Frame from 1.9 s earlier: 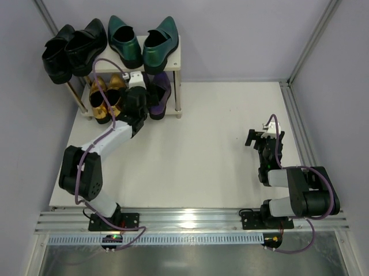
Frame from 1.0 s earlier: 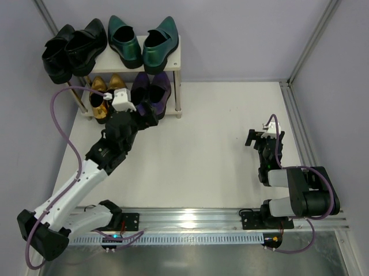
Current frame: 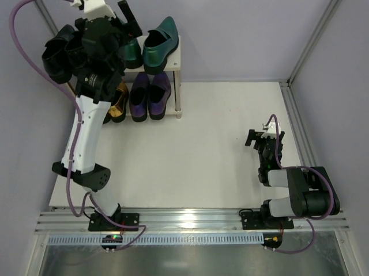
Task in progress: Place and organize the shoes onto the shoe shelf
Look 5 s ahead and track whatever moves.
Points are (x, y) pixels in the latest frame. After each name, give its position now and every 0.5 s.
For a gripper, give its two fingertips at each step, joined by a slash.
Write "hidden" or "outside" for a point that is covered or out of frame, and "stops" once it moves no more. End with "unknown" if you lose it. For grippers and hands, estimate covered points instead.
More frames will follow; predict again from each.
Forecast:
green loafer: (125, 42) (125, 42) (125, 42) (126, 42) (131, 41) stops
left gripper: (80, 22)/(122, 2) (97, 24)/(127, 8) (89, 31)/(109, 11) (100, 37)/(119, 28) (105, 36)/(122, 36) (109, 35)/(125, 38) (110, 35)/(126, 39) (107, 37)/(123, 41) (95, 33)/(111, 22) (110, 32)/(133, 25) (117, 34)/(135, 28)

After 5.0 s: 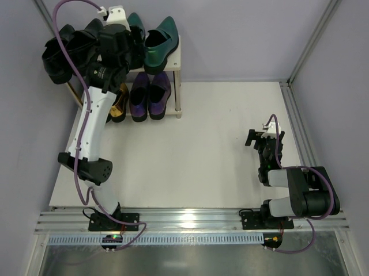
green loafer: (133, 41) (133, 41) (131, 44) (128, 47) stops
green loafer: (160, 45) (160, 45) (160, 45) (160, 45) (160, 45) (160, 45) (160, 45) (161, 45) (161, 45) (156, 46) (152, 47)
left gripper: (116, 33)/(135, 28) (122, 36)/(132, 33) (120, 38)/(129, 35) (116, 40)/(128, 37) (99, 29)/(127, 21) (123, 29)/(145, 25) (131, 34)/(152, 30) (141, 37)/(154, 33) (149, 40)/(158, 39) (147, 41)/(154, 40) (143, 41)/(152, 40)

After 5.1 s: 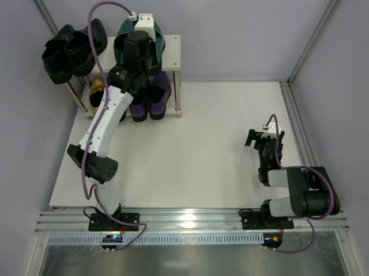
left gripper: (142, 41)/(152, 40) (129, 38)/(151, 36) (88, 36)/(130, 28) (21, 46)/(72, 25) (5, 76)/(34, 48) (6, 63)/(40, 33) (24, 47)/(55, 23) (33, 44)/(60, 22) (42, 44)/(63, 27) (50, 45)/(66, 31) (58, 45)/(69, 36)

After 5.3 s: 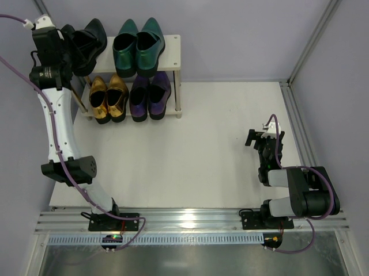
left gripper: (62, 45)/(70, 38) (68, 45)/(75, 39) (34, 54)/(53, 33) (3, 60)/(43, 34) (17, 57)/(58, 38) (24, 57)/(65, 41) (24, 55)/(68, 38) (27, 60)/(75, 43) (29, 68)/(80, 53) (27, 64)/(78, 49) (28, 54)/(77, 41)

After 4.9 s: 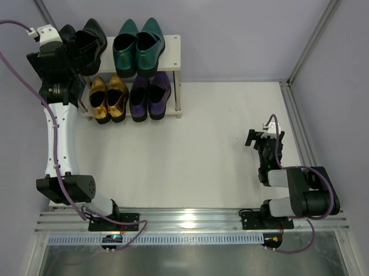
left gripper: (29, 56)/(78, 43) (27, 51)/(74, 38) (25, 49)/(70, 35) (27, 41)/(70, 27) (27, 43)/(71, 31) (21, 53)/(69, 42) (18, 49)/(68, 39) (27, 56)/(72, 44) (34, 55)/(72, 45) (40, 55)/(70, 49) (46, 56)/(72, 50)

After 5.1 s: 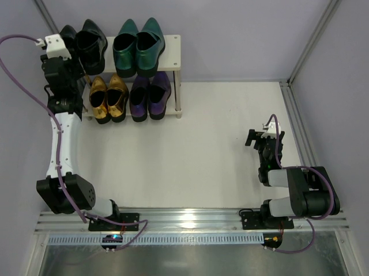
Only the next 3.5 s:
left gripper: (46, 56)/(72, 51) (40, 55)/(74, 48) (32, 58)/(75, 48) (50, 80)/(94, 70) (103, 112)/(138, 108) (129, 120)/(158, 118) (127, 120)/(157, 118) (122, 120)/(153, 117)

